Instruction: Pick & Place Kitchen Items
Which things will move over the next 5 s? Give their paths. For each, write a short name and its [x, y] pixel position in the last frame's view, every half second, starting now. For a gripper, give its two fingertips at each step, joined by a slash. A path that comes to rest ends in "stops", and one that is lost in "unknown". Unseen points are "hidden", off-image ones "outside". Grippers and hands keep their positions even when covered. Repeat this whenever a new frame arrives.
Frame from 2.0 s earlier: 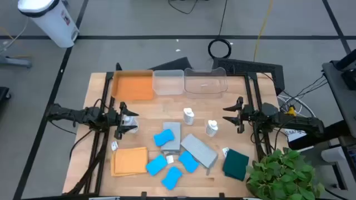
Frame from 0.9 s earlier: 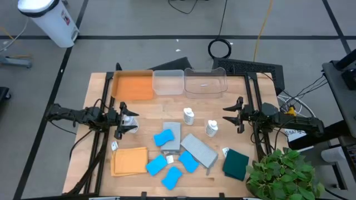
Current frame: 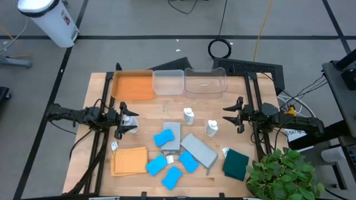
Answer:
robot's left gripper: [139, 116]/[137, 127] [139, 116]/[137, 127] [139, 116]/[137, 127] [139, 116]/[137, 127] [139, 116]/[137, 127] [139, 116]/[137, 127] [138, 115]/[136, 126] [129, 102]/[126, 113] [156, 117]/[155, 129] [166, 130]/[166, 140] [169, 131]/[169, 141]

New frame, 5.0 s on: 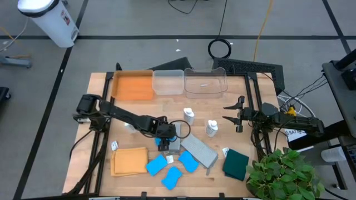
blue wavy sponge: [164, 137] [164, 137] [165, 118] [166, 99] [167, 86] [168, 81] [167, 81] stops
robot's left gripper: [169, 131]/[169, 141] [168, 133]/[169, 138] [170, 125]/[170, 125] [168, 104]/[168, 104] [173, 80]/[173, 80] [174, 79]/[174, 79] [171, 81]/[171, 82] [171, 82]/[171, 83] [168, 77]/[171, 82] [167, 69]/[173, 79] [171, 108]/[169, 120]

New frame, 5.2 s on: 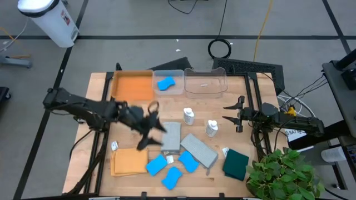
blue rectangular sponge: [156, 165] [156, 165] [156, 165] [156, 165] [156, 164] [158, 161] [160, 150] [161, 135] [159, 120] [155, 109] [156, 101]
robot's left gripper: [166, 133]/[163, 145] [155, 147]/[155, 158] [153, 156]/[156, 166] [154, 157]/[157, 166] [155, 160]/[156, 163] [156, 160]/[156, 161] [160, 149]/[160, 149] [171, 138]/[171, 139] [157, 117]/[157, 118] [157, 105]/[157, 106] [157, 100]/[157, 100]

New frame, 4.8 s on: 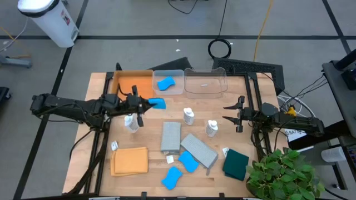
blue rectangular sponge: [156, 103] [156, 98] [156, 98] [158, 94] [160, 89] [162, 83] [162, 78] [160, 77] [160, 78] [159, 80] [159, 82]
robot's left gripper: [157, 102]/[157, 103] [157, 96]/[157, 97] [157, 96]/[157, 97] [159, 93]/[159, 93] [161, 88]/[161, 89] [164, 82]/[165, 83] [163, 78]/[163, 79] [160, 78]/[160, 78] [161, 81]/[161, 81] [161, 81]/[161, 82] [163, 83]/[164, 84]

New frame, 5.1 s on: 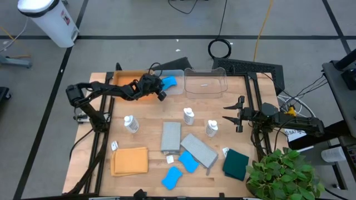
robot's left gripper: [163, 83]/[164, 85] [161, 81]/[165, 86] [158, 78]/[164, 84] [159, 77]/[165, 83] [162, 77]/[168, 84] [164, 80]/[170, 88] [169, 87]/[174, 96] [175, 97]/[176, 107] [176, 104]/[175, 114] [176, 107]/[174, 117] [175, 109]/[173, 119]

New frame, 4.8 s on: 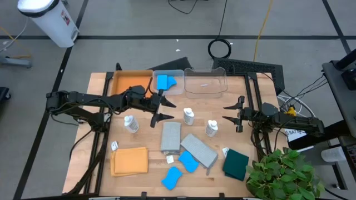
blue wavy sponge: [172, 178] [172, 178] [172, 178] [172, 178] [172, 178] [171, 176] [166, 168] stops
robot's left gripper: [176, 107]/[174, 117] [175, 111]/[172, 121] [175, 130]/[170, 141] [172, 157]/[166, 168] [172, 168]/[167, 178] [175, 173]/[170, 182] [167, 162]/[166, 172] [159, 156]/[163, 164] [159, 156]/[163, 163] [160, 158]/[162, 162] [164, 162]/[164, 162]

